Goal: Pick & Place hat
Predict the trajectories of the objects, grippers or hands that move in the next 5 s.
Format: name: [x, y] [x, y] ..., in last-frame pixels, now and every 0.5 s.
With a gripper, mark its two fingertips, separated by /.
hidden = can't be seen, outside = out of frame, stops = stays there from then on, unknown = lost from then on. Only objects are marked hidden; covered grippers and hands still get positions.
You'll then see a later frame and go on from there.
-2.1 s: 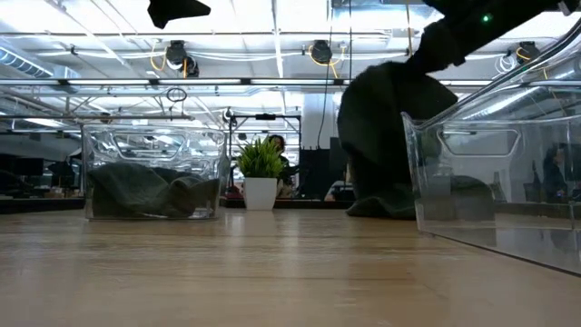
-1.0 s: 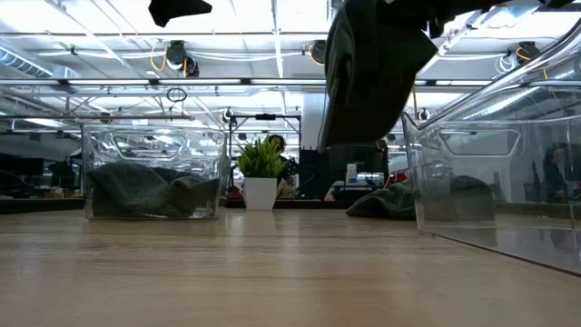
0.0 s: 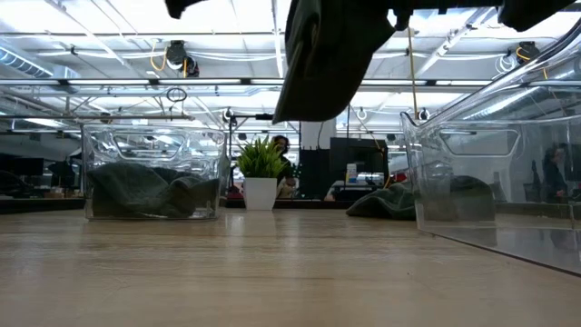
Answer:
dark green baseball cap: [333, 44] [336, 54] [334, 63] [331, 65] [328, 62] [326, 62] [324, 63] [323, 63] [322, 64] [319, 66] [297, 73]
robot's left gripper: outside outside [312, 3]/outside [304, 25]/[319, 13] [301, 31]/[316, 21] [306, 30]/[315, 21] [310, 26]/[313, 23] [309, 26]/[310, 25] [309, 26]/[310, 26] [308, 28]/[308, 28] [295, 40]/[295, 40]
robot's right gripper: outside [339, 14]/[339, 14] [337, 24]/[337, 24] [336, 23]/[336, 23] [333, 8]/[333, 8] [333, 8]/[333, 8] [332, 12]/[332, 12] [332, 13]/[332, 13] [332, 14]/[332, 14] [331, 17]/[332, 19] [335, 29]/[340, 39]

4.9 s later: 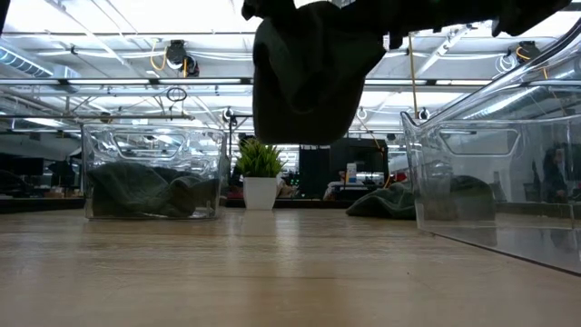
dark green baseball cap: [311, 71] [258, 78] [212, 68] [189, 74] [173, 80] [176, 82] [183, 91] [178, 112] [173, 133] [167, 151] [165, 151]
robot's left gripper: [302, 34]/[302, 34] [264, 48]/[264, 48] [221, 32]/[221, 33] [189, 50]/[189, 50] [190, 44]/[190, 45] [190, 45]/[190, 45] [194, 57]/[194, 57] [192, 83]/[192, 83] [190, 113]/[190, 113] [176, 150]/[175, 151] [172, 152]/[171, 152]
robot's right gripper: [331, 25]/[335, 32] [360, 30]/[365, 44] [374, 40]/[377, 53] [375, 42]/[378, 55] [375, 42]/[378, 55] [375, 44]/[378, 56] stops

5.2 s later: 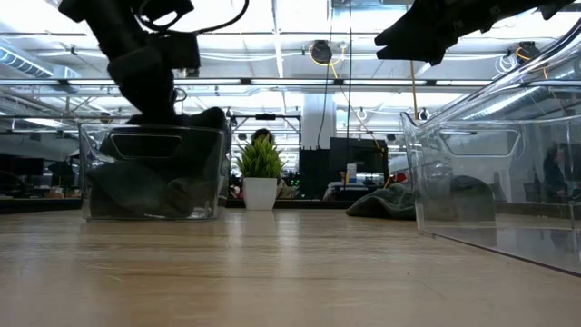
dark green baseball cap: [166, 149] [166, 146] [166, 148] [166, 149] [166, 157] stops
robot's left gripper: [182, 140]/[181, 139] [185, 113]/[179, 105] [156, 115]/[155, 120] [153, 142]/[153, 142] [155, 163]/[155, 163] [152, 189]/[152, 189] [177, 125]/[177, 124] [214, 40]/[217, 28] [220, 26]/[225, 5] stops
robot's right gripper: [376, 47]/[379, 59] [376, 47]/[379, 59] [377, 49]/[380, 61] [377, 49]/[380, 61] [377, 49]/[380, 61] [377, 49]/[380, 62] [396, 88]/[398, 95] [438, 173]/[440, 174] [447, 193]/[427, 185] [432, 196]/[410, 185] [437, 214]/[425, 208]

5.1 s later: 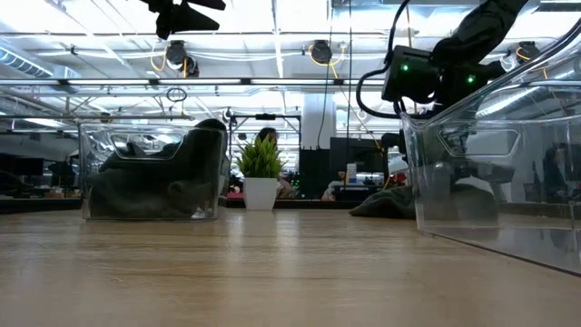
dark green baseball cap: [427, 201] [410, 165] [394, 129] [379, 93] [368, 60] [350, 51] [324, 76] [321, 79] [319, 70] [314, 52] [293, 33]
robot's left gripper: [220, 25]/[225, 6] [220, 26]/[225, 5] [220, 25]/[225, 6] [220, 26]/[225, 5] [220, 26]/[225, 5] [227, 33]/[236, 8] [264, 14]/outside [299, 35]/[307, 1] [306, 48]/[318, 18] [322, 37]/[333, 5] [329, 16]/[331, 7]
robot's right gripper: [432, 212]/[425, 208] [417, 178]/[417, 178] [408, 124]/[408, 124] [391, 69]/[391, 69] [379, 25]/[379, 25] [362, 17]/[362, 17] [341, 56]/[341, 56] [332, 60]/[332, 60] [335, 40]/[335, 40] [332, 39]/[332, 38] [330, 42]/[330, 42]

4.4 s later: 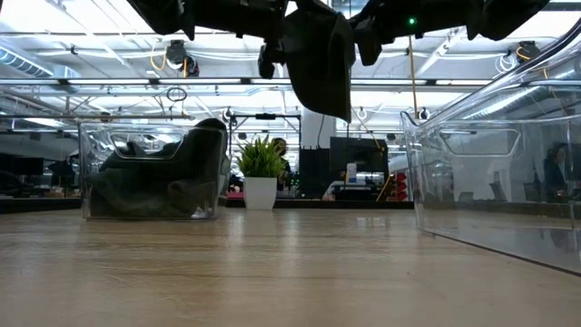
dark green baseball cap: [318, 56] [297, 37] [277, 17] [232, 13] [194, 72] [179, 107] [185, 121] [178, 131] [175, 127] [173, 120] [172, 119]
robot's left gripper: [323, 41]/[334, 9] [326, 29]/[332, 7] outside outside [202, 38]/[204, 36] [195, 72]/[196, 70] [208, 91]/[209, 89] [204, 108]/[206, 105] [205, 103]/[214, 85] [195, 90]/[186, 34] [197, 32]/[193, 7]
robot's right gripper: [333, 37]/[333, 37] [330, 43]/[330, 43] [334, 58]/[337, 57] [349, 58]/[351, 65] [357, 25]/[356, 35] [357, 24]/[356, 34] [356, 23]/[356, 33] [357, 24]/[356, 34] [357, 24]/[356, 34] [357, 24]/[356, 34] [356, 19]/[355, 30]

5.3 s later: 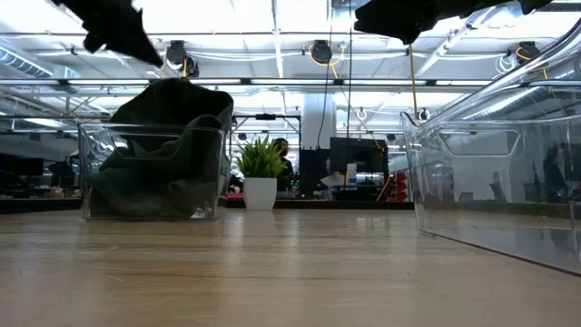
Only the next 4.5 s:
dark green baseball cap: [166, 162] [166, 163] [164, 165] [165, 164] [180, 167] [169, 166] stops
dark green baseball cap: [172, 119] [170, 134] [166, 143] [167, 138] [180, 145] [170, 142] stops
clear plastic bin: [153, 172] [153, 172] [153, 172] [153, 172] [171, 172] [157, 170] stops
dark green baseball cap: [151, 194] [151, 194] [151, 194] [151, 194] [167, 195] [154, 195] stops
robot's left gripper: [165, 65]/[165, 64] [151, 135]/[151, 135] [146, 172]/[147, 173] [173, 111]/[173, 111] [185, 175]/[185, 175] [189, 162]/[189, 162] [199, 83]/[200, 80] outside outside outside
robot's right gripper: [356, 20]/[355, 31] [355, 19]/[355, 30] [356, 20]/[355, 30] [356, 19]/[355, 30] [356, 20]/[355, 31] [356, 21]/[355, 31] [356, 20]/[355, 31] [359, 27]/[357, 38] outside/[397, 9] [462, 22]/[448, 37]

